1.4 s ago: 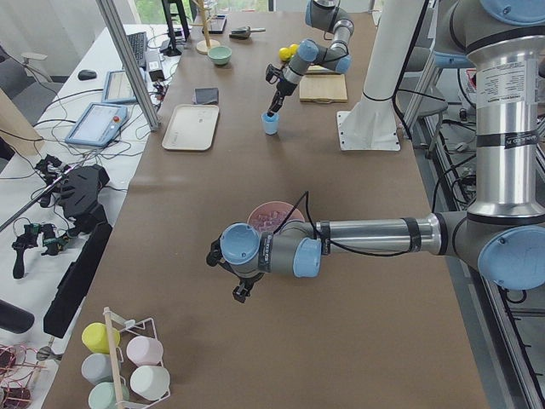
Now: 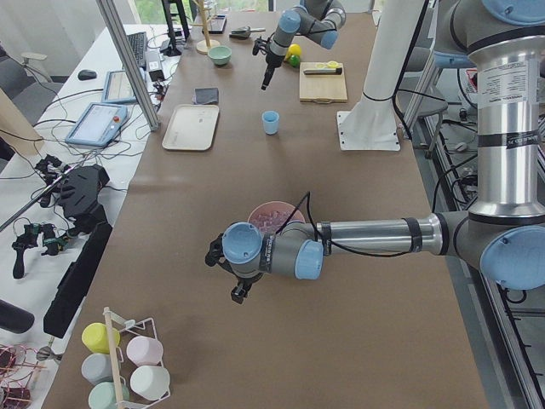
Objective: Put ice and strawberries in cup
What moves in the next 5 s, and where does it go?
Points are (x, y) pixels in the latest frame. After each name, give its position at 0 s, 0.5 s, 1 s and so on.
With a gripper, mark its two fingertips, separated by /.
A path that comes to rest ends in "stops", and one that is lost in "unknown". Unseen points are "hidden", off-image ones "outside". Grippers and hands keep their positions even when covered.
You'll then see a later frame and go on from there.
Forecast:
robot's left gripper: (244, 294)/(259, 267) (236, 293)/(248, 264) (233, 294)/(245, 265) (233, 294)/(245, 265) (236, 295)/(247, 265) (239, 297)/(250, 268) (242, 298)/(252, 269) (250, 303)/(258, 273) stops
robot's right gripper: (263, 90)/(266, 79) (254, 57)/(255, 46) (257, 26)/(256, 17) (272, 14)/(271, 6) (279, 14)/(278, 6) (281, 10)/(282, 2) stops

